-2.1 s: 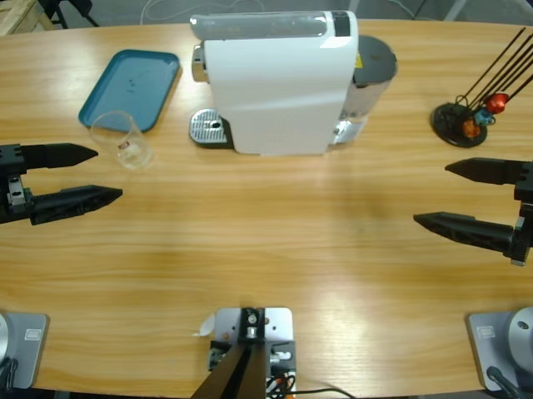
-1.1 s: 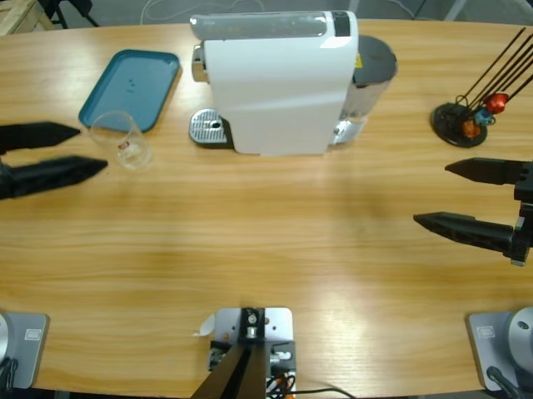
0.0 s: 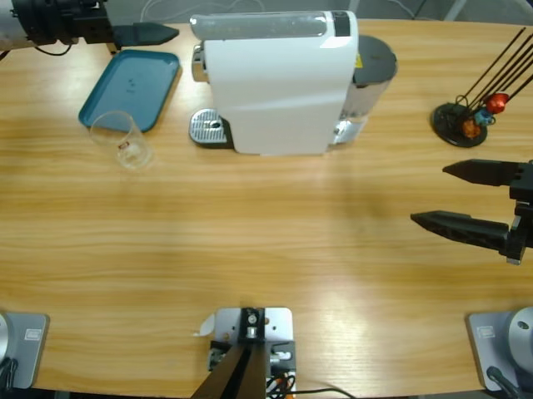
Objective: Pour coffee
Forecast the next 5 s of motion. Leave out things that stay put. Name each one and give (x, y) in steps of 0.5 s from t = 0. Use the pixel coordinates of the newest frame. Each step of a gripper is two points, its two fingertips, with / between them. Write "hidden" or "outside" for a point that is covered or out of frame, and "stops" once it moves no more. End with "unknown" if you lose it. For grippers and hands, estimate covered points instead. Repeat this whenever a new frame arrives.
silver coffee machine lever: (258, 26) (258, 26) (258, 26) (262, 25) (282, 19) (302, 13) (317, 8) stops
robot's left gripper: (153, 26)/outside (168, 26)/outside (175, 11)/(174, 6) (173, 13)/(173, 13) (175, 13)/(175, 13) outside outside outside outside outside outside
robot's right gripper: (441, 217)/(467, 173) (443, 216)/(469, 172) (443, 217)/(470, 173) (443, 217)/(470, 173) (443, 217)/(470, 173) (443, 216)/(469, 172) (444, 213)/(473, 169) (465, 172)/(516, 143) (512, 127)/outside (504, 94)/outside (487, 104)/(526, 115)

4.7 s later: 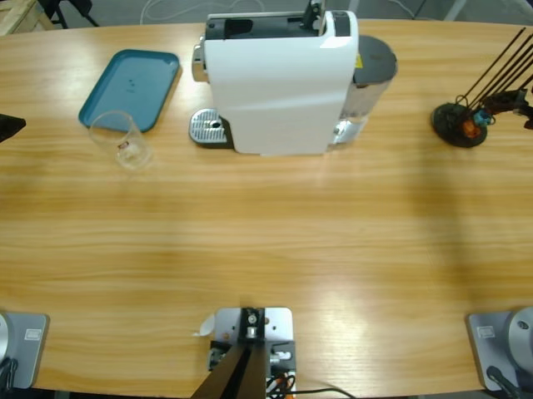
red coffee capsule: (496, 103) (496, 103) (496, 103) (497, 103) (497, 103) (497, 103) (514, 88) hidden (505, 65) (390, 63) (261, 39)
robot's left gripper: outside outside outside outside outside outside outside outside outside/(13, 120) outside/(24, 135) outside/(32, 141)
robot's right gripper: (497, 104)/outside (486, 103)/(522, 113) (486, 105)/(518, 114) (490, 106)/(515, 113) (491, 106)/(510, 111) (502, 111)/(502, 111) (515, 100)/(515, 100) outside outside (398, 80)/(398, 80) (271, 36)/(271, 36)

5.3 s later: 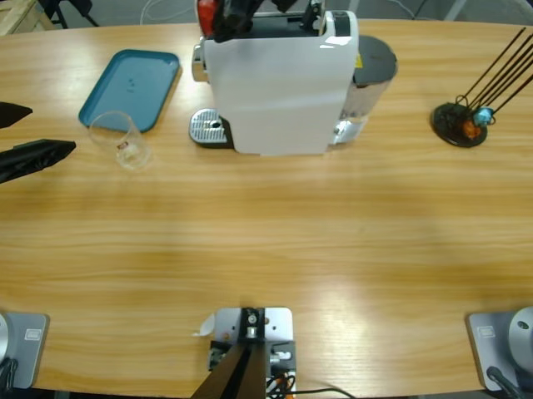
red coffee capsule: (208, 17) (227, 23) (224, 11) (228, 16) (231, 12) hidden hidden hidden hidden hidden hidden
robot's left gripper: outside/(36, 142) outside/(36, 143) outside/(36, 143) outside/(36, 143) outside/(36, 143) outside/(36, 143) outside/(37, 145) outside/(36, 140) (1, 105)/(41, 138) (24, 105)/(64, 136) (24, 105)/(64, 137)
robot's right gripper: (228, 10)/(228, 10) (246, 15)/(246, 15) (240, 9)/(240, 9) (248, 7)/(248, 7) (247, 8)/(247, 8) (251, 30)/outside (247, 36)/outside outside outside outside outside

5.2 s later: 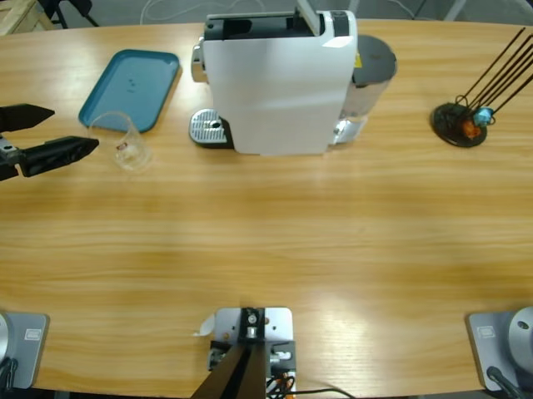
silver coffee machine lever: (306, 8) (300, 8) (288, 8) (259, 15) (259, 19) (258, 23) stops
clear glass cup: (119, 141) (119, 141) (119, 141) (119, 141) (119, 141) (119, 141) (119, 141) (119, 141) (115, 143) (111, 145) (107, 143)
robot's left gripper: (25, 108)/(65, 139) (26, 109)/(65, 141) (26, 109)/(66, 141) (27, 110)/(66, 142) (29, 111)/(69, 143) (32, 113)/(71, 146) (18, 108)/(60, 138) (30, 126)/(74, 145) (80, 127)/(122, 143) (88, 123)/(131, 138) (24, 95)/(74, 110)
robot's right gripper: outside outside outside (238, 1)/(238, 1) (235, 9)/(235, 9) (232, 26)/(232, 26) (217, 71)/(273, 18) (461, 137)/(508, 69) (480, 167)/(522, 98) (473, 178)/(514, 110) (459, 187)/(500, 118)

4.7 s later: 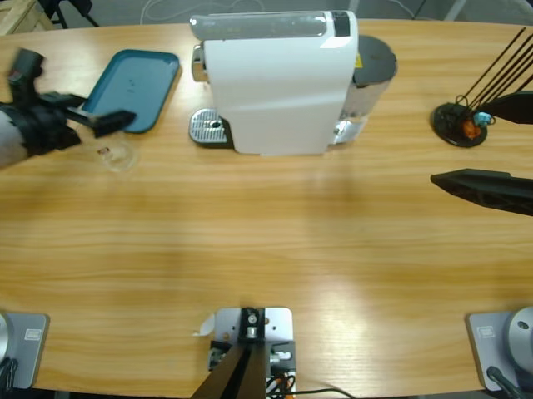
clear glass cup: (107, 143) (107, 143) (105, 143) (105, 142) (113, 136) (134, 122) (158, 114) (184, 108) (196, 106) stops
robot's left gripper: (73, 97)/(119, 113) (26, 121)/(74, 135) (55, 136)/(101, 148) (65, 131)/(112, 140) (84, 131)/(105, 135) (104, 113)/(124, 119) (126, 83)/(145, 95) (172, 79)/(189, 90) (177, 77)/(211, 101) (182, 85)/(214, 110) (169, 85)/(201, 111)
robot's right gripper: (467, 176)/(509, 109) (455, 197)/(496, 129) (458, 202)/(498, 134) (459, 205)/(498, 138) (458, 207)/(497, 140) (459, 207)/(498, 139) (501, 221)/outside (512, 219)/outside (515, 209)/outside stops

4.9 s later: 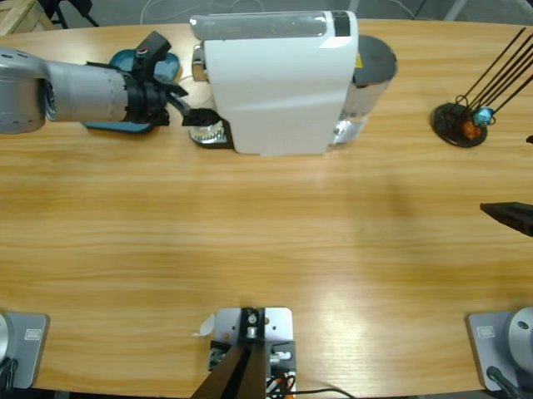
robot's left gripper: (177, 87)/(208, 113) (124, 98)/(155, 126) (22, 123)/(55, 161) (21, 122)/(56, 159) (25, 125)/(60, 161) (25, 125)/(60, 161) (26, 125)/(61, 161) (29, 126)/(63, 162) (29, 126)/(63, 162) (31, 127)/(66, 164) (36, 129)/(71, 165)
robot's right gripper: (515, 207)/outside (517, 208)/outside (501, 81)/(501, 81) outside outside outside outside outside outside (336, 12)/outside (425, 52)/(470, 6)

